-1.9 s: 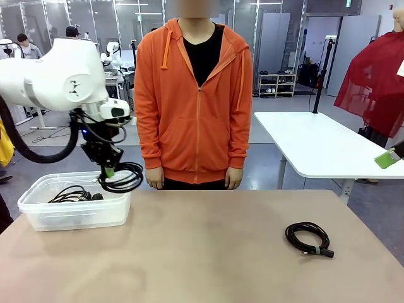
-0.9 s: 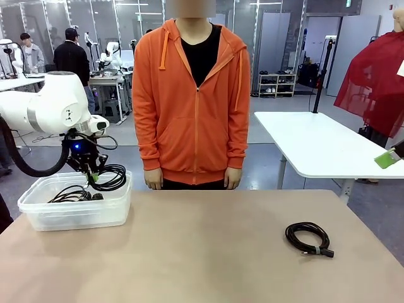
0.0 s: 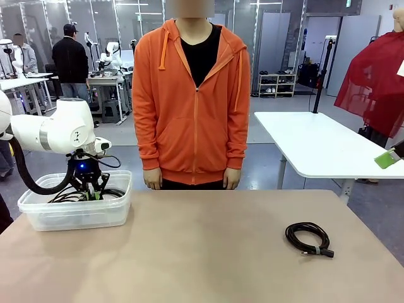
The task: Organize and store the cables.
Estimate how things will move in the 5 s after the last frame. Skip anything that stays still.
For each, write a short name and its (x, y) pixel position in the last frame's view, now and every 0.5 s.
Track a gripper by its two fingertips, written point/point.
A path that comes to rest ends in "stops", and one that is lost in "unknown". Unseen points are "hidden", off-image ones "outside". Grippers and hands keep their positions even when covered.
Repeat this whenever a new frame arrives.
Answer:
robot's left gripper: (98, 198)/(88, 198) (104, 192)/(83, 193) (106, 188)/(81, 190) (107, 188)/(82, 190) (107, 188)/(82, 190) (107, 188)/(82, 190) (106, 173)/(81, 175) (96, 167)/(70, 166) (81, 170)/(59, 161) (68, 172)/(51, 159) (68, 174)/(52, 161)

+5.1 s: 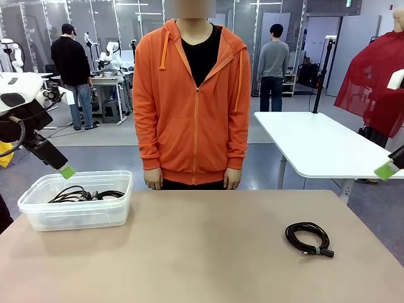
coiled black cable with grey strap: (308, 239) (308, 239) (308, 239) (308, 239) (308, 239) (308, 239) (308, 239) (308, 239) (308, 239) (308, 239) (312, 225)
robot's left gripper: (68, 174)/(52, 161) (62, 166)/(46, 154) stops
robot's right gripper: (392, 161)/(380, 175) (372, 179)/(378, 204) (348, 193)/(362, 220) (349, 193)/(362, 219) (335, 211)/(348, 235) (329, 224)/(343, 247) (319, 235)/(332, 259) (316, 243)/(329, 267) (316, 248)/(324, 264) (316, 249)/(321, 260) (317, 249)/(319, 253)

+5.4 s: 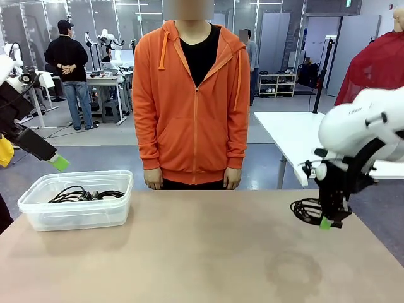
coiled black cable with grey strap: (314, 213) (312, 201) (295, 196) (259, 203) (232, 213) (212, 229) (207, 236) (208, 239) (209, 243) stops
robot's right gripper: (322, 229)/(324, 233) (319, 209)/(320, 212) (299, 204)/(299, 207) (261, 213)/(260, 216) (234, 225)/(233, 228) (213, 241)/(213, 245) (206, 248)/(206, 252) (209, 253)/(209, 257) (210, 243)/(210, 262) (211, 238)/(211, 260) (214, 228)/(215, 250)

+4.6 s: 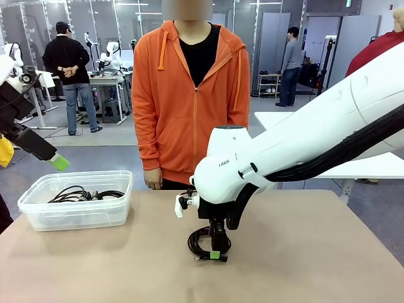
robot's left gripper: (63, 166)/(46, 156) (70, 172)/(58, 158) (66, 188)/(62, 167) (50, 200)/(56, 174) (44, 208)/(53, 183) (36, 211)/(49, 186) (31, 214)/(45, 189) (31, 214)/(45, 189) (33, 215)/(47, 190) (79, 222)/(92, 194) (142, 219)/(153, 193)
robot's right gripper: (212, 237)/(212, 259) (215, 223)/(217, 245) (248, 198)/(254, 219) (292, 188)/(302, 211) (314, 187)/(325, 211) (356, 185)/(362, 206) (368, 183)/(369, 198) stops

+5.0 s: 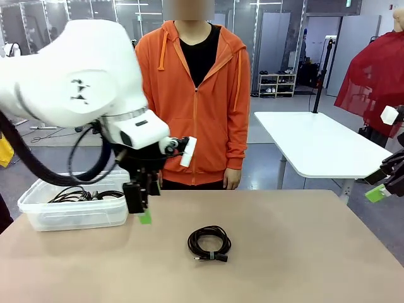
robot's left gripper: (142, 219)/(153, 193) (174, 230)/(180, 205) (201, 248)/(201, 223) (210, 243)/(208, 220) (209, 245)/(207, 221) (212, 246)/(211, 223) (214, 246)/(213, 224) (213, 254)/(211, 232) (213, 262)/(211, 240) stops

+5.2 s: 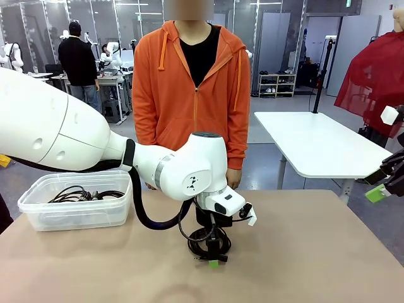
coiled black cable with grey strap: (210, 244) (210, 244) (210, 244) (209, 245) (209, 244) (206, 222) (194, 181) (193, 180) (179, 176) (133, 166) (116, 175)
robot's left gripper: (215, 265)/(212, 243) (214, 268)/(211, 246) (213, 272)/(211, 250) (213, 269)/(211, 255) (213, 262)/(213, 258) (210, 231)/(209, 227) (194, 193)/(195, 190) (195, 192)/(195, 190) (183, 186)/(183, 183) (130, 178)/(131, 175) (111, 189)/(113, 186)

